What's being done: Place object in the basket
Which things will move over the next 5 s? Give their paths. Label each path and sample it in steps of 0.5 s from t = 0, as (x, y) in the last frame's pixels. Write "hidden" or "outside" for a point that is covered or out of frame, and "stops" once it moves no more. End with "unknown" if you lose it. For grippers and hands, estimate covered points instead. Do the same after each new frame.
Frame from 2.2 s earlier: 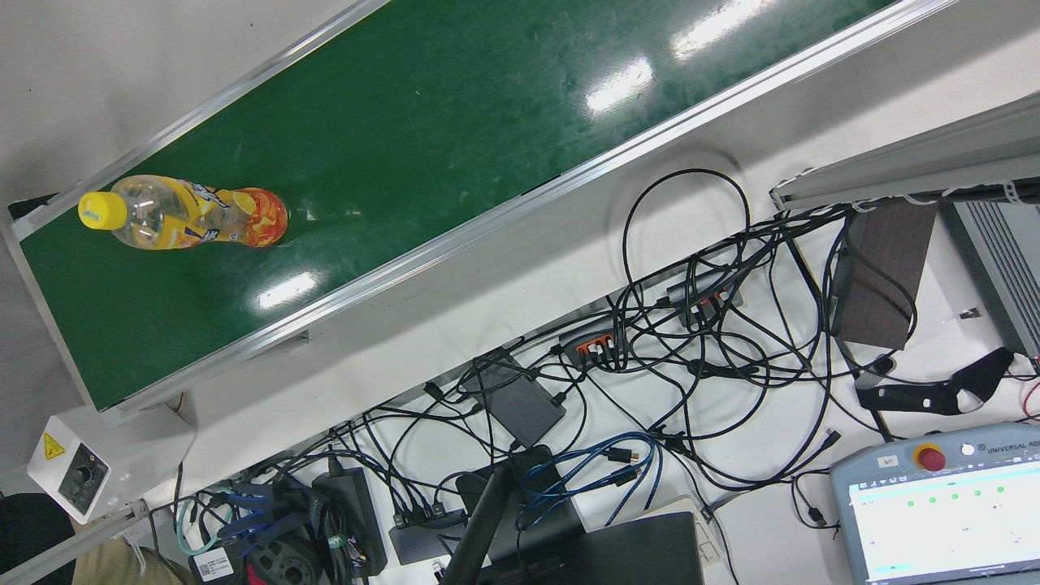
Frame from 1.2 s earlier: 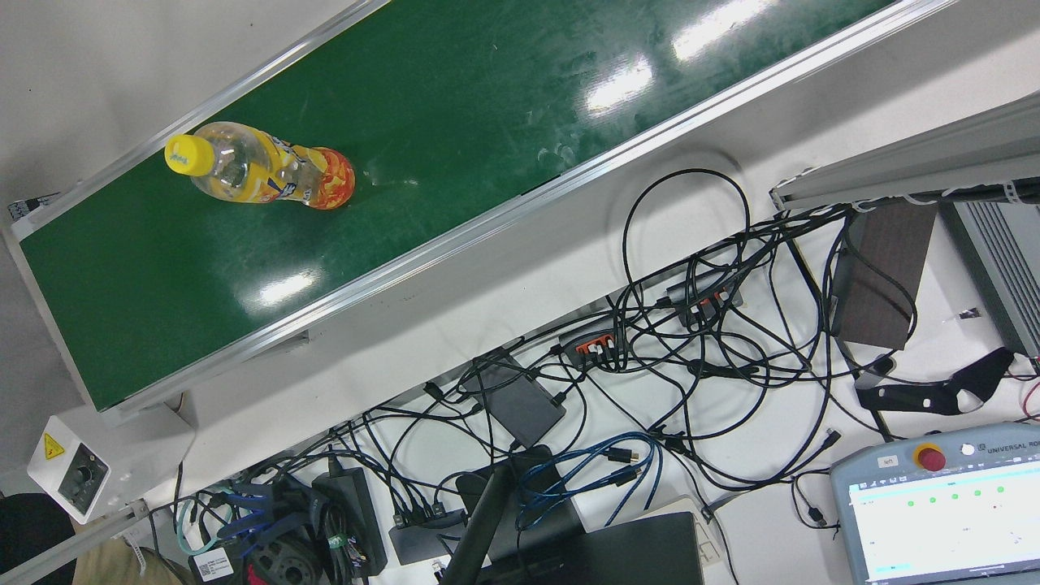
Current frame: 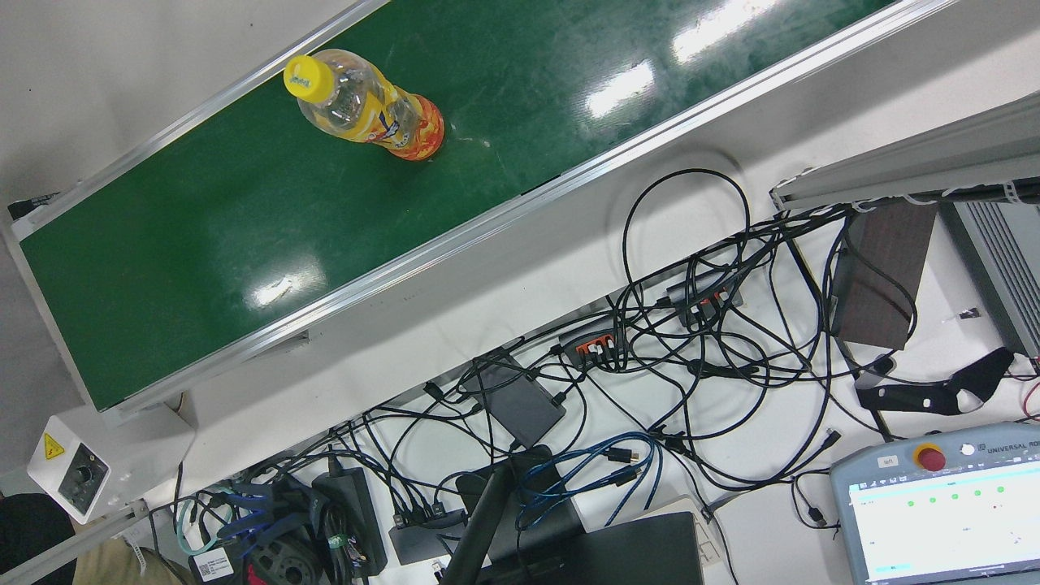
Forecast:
plastic bottle with yellow cap: (362, 104) (410, 79) (458, 53) (504, 30) (550, 14) (598, 6) (646, 0) (695, 0) hidden hidden hidden

